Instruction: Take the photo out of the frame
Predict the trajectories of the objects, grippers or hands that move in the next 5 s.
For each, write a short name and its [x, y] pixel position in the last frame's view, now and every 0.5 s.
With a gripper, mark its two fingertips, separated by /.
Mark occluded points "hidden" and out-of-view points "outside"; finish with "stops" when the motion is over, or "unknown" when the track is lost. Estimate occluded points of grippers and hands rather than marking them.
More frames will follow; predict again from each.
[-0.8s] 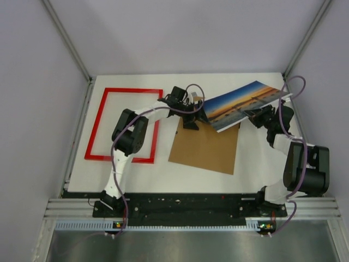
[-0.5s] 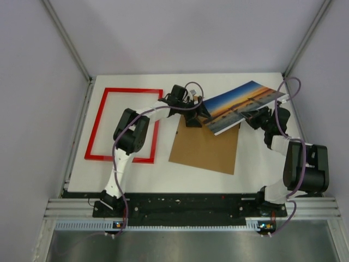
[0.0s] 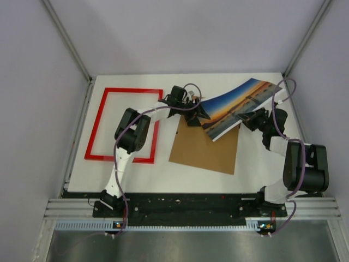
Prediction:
sunset photo print: [236, 108] [234, 111] [228, 120] [222, 130] [219, 134] stops
robot's left gripper: [203, 125]/[210, 118] [203, 122]/[203, 122] [191, 117]/[191, 117] [185, 127]/[185, 127] [182, 131]/[185, 130] [175, 125]/[186, 123] [161, 91]/[175, 96] [113, 90]/[134, 96] [105, 100]/[127, 104] [94, 100]/[117, 101] [93, 100]/[117, 101]
robot's right gripper: [238, 114]/[238, 114] [236, 118]/[236, 118] [235, 107]/[243, 117] [244, 123]/[258, 129] [251, 123]/[266, 130] [254, 118]/[269, 124] [261, 103]/[279, 105] [266, 95]/[288, 91] [275, 94]/[301, 90] stops

